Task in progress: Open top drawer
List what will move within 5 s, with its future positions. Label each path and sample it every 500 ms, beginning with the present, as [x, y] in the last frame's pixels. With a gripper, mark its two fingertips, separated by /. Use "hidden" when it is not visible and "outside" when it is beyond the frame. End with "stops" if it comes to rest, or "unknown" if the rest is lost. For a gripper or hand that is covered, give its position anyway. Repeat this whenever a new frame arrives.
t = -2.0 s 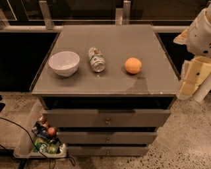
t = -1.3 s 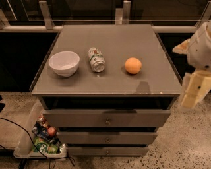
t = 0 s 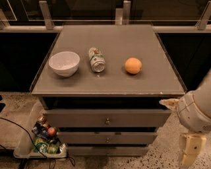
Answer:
robot gripper with tan fingers: [160, 102]/[183, 168] [153, 107]/[172, 168] [147, 112]/[160, 168] [148, 106]/[157, 163] [147, 104]/[156, 159] [146, 102]/[154, 156] [144, 98]/[148, 149] [143, 102]/[147, 150] [142, 103]/[146, 149] [141, 101]/[145, 146] [140, 96]/[144, 140]

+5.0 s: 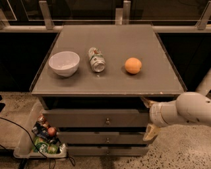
gray top drawer: [107, 98] [107, 98] [107, 98] [107, 98] [107, 99] [107, 101] [107, 103] [107, 104] stops
robot gripper with tan fingers: [140, 96]/[144, 140] [140, 98]/[143, 141] [140, 100]/[142, 142] [139, 101]/[140, 137] [138, 105]/[138, 130] [138, 109]/[137, 124] [138, 112]/[138, 126] [139, 114]/[139, 128] [138, 113]/[139, 129] [137, 110]/[139, 128] [143, 113]/[146, 141]

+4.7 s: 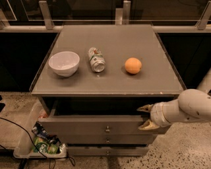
gray top drawer: [107, 105] [107, 105] [107, 108] [107, 109] [107, 111] [107, 114] [107, 115] stops
robot gripper with tan fingers: [137, 110]/[138, 128] [146, 115]/[149, 148] [149, 119]/[151, 145] [149, 120]/[150, 138] [149, 124]/[150, 135] [149, 127]/[151, 135] [149, 128]/[151, 136] [149, 128]/[152, 140] [148, 128]/[155, 150] [150, 121]/[158, 160] [150, 125]/[153, 150]

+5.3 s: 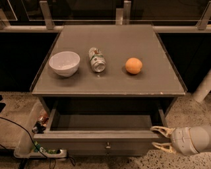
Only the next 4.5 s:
gray top drawer: [107, 118] [107, 119] [107, 121] [107, 123] [107, 126] [107, 128] [107, 133] [107, 133] [107, 135] [107, 135]
robot gripper with tan fingers: [150, 129]/[152, 143] [151, 130]/[153, 144] [151, 132]/[153, 146] [152, 134]/[154, 149] [151, 137]/[154, 155] [151, 141]/[154, 160] [152, 145]/[155, 162] [152, 145]/[155, 162] [154, 147]/[156, 163] [154, 148]/[156, 165]

